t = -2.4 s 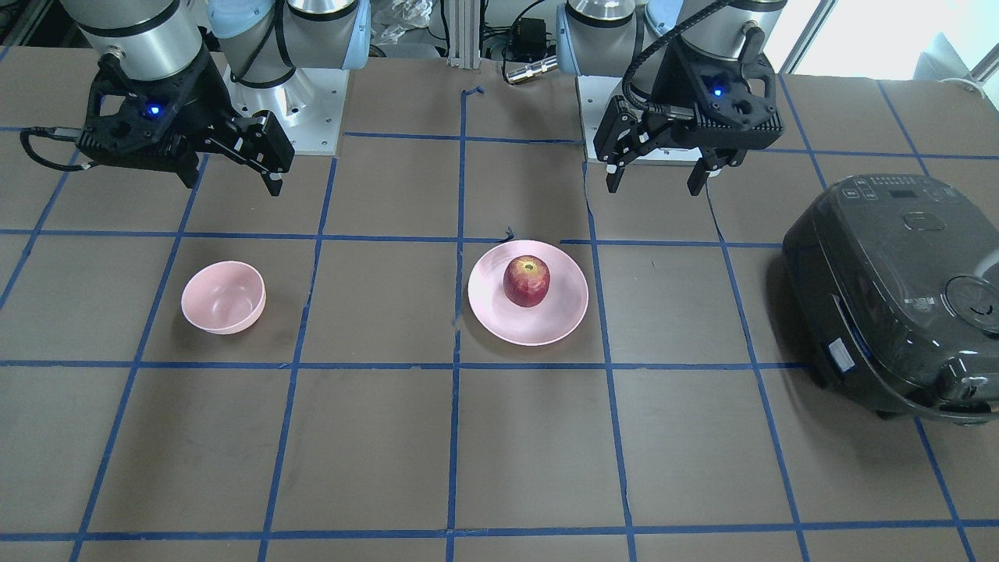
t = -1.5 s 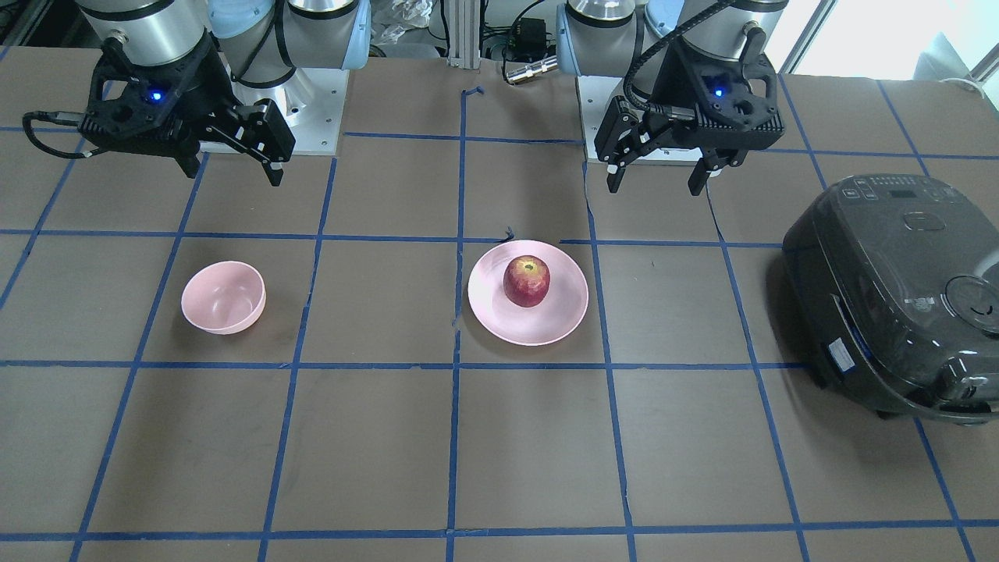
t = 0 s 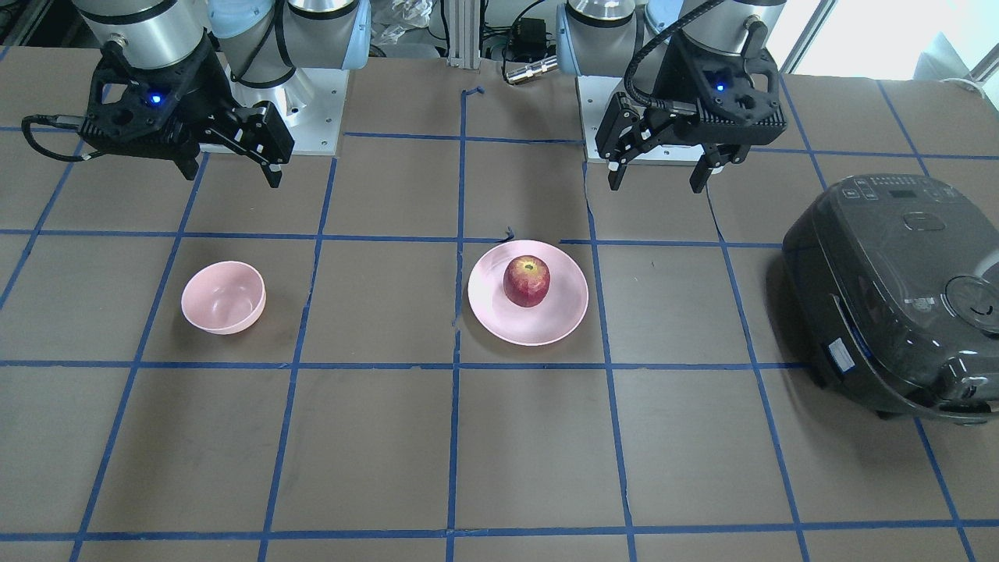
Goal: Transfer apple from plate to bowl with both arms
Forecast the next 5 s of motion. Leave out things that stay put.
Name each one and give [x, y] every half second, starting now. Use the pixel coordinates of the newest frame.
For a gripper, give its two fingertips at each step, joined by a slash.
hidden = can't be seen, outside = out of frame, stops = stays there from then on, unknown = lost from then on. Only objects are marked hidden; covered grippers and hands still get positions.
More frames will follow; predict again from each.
robot's left gripper: [691, 186]/[617, 185] [696, 177]/[620, 175] [698, 177]/[622, 176] [696, 185]/[622, 184] [679, 212]/[608, 212] [619, 231]/[553, 234] [580, 252]/[520, 256] [569, 262]/[515, 266] [561, 274]/[509, 279] [558, 282]/[507, 288] [554, 285]/[509, 290]
robot's right gripper: [274, 181]/[198, 174] [274, 182]/[198, 175] [274, 183]/[198, 176] [275, 184]/[199, 178] [274, 184]/[198, 177] [272, 185]/[196, 179] [231, 196]/[153, 193] [164, 260]/[92, 261] [209, 289]/[149, 292] [223, 300]/[170, 302] [214, 302]/[193, 303]

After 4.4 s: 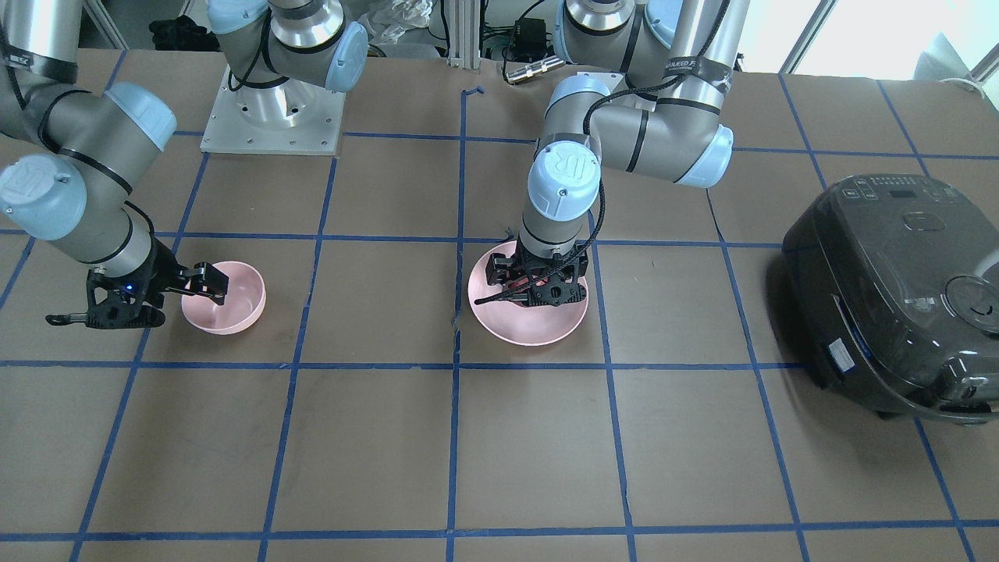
red apple: [526, 281] [526, 281] [529, 283] [530, 284] [528, 284] [527, 284] [522, 286] [500, 288] [445, 290] [385, 289] [371, 289]
small pink bowl: [223, 297] [226, 297] [263, 300] [302, 302] [335, 296] [367, 290] stops
robot's left gripper: [558, 282]/[507, 287] [555, 285]/[508, 289] [551, 292]/[509, 296] [552, 297]/[504, 301] [546, 290]/[495, 294] [543, 291]/[492, 296] [539, 294]/[489, 299] [525, 294]/[475, 300] [467, 283]/[419, 294] [407, 280]/[363, 295] [398, 281]/[353, 297]
robot's right gripper: [222, 299]/[167, 302] [217, 302]/[190, 303] [213, 301]/[209, 301] [283, 303]/[280, 303] [326, 296]/[323, 297] [351, 292]/[348, 293] [351, 292]/[349, 292] [347, 296]/[314, 297] [297, 289]/[235, 286] [245, 268]/[174, 261] [224, 261]/[151, 252]

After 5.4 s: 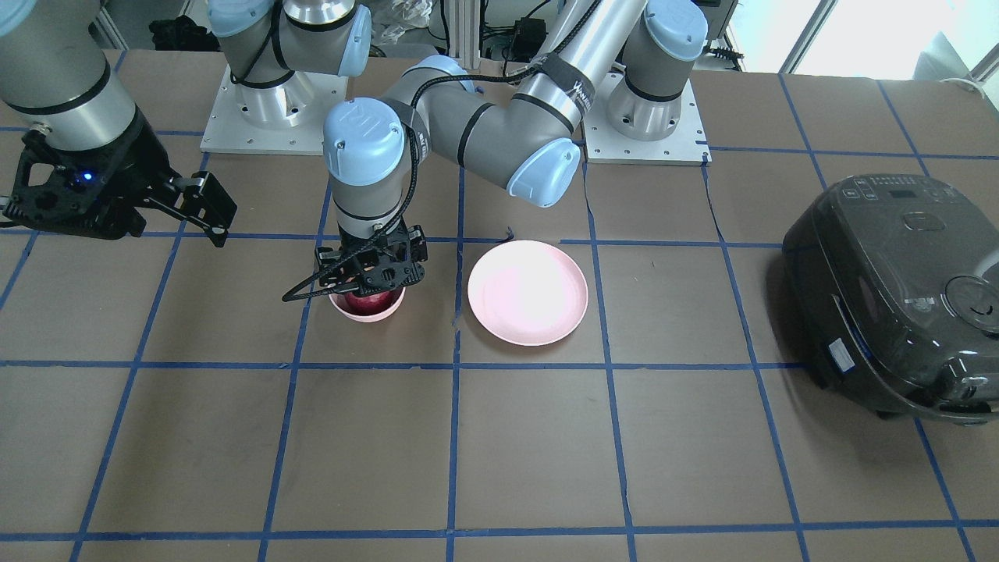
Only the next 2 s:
robot's left gripper: [405, 274]/[349, 290] [427, 238]/[363, 244] [464, 160]/[394, 161] [569, 155]/[495, 148] [707, 187]/[628, 177]
robot's right gripper: [221, 241]/[145, 231] [229, 227]/[152, 219] [279, 216]/[201, 214] stops

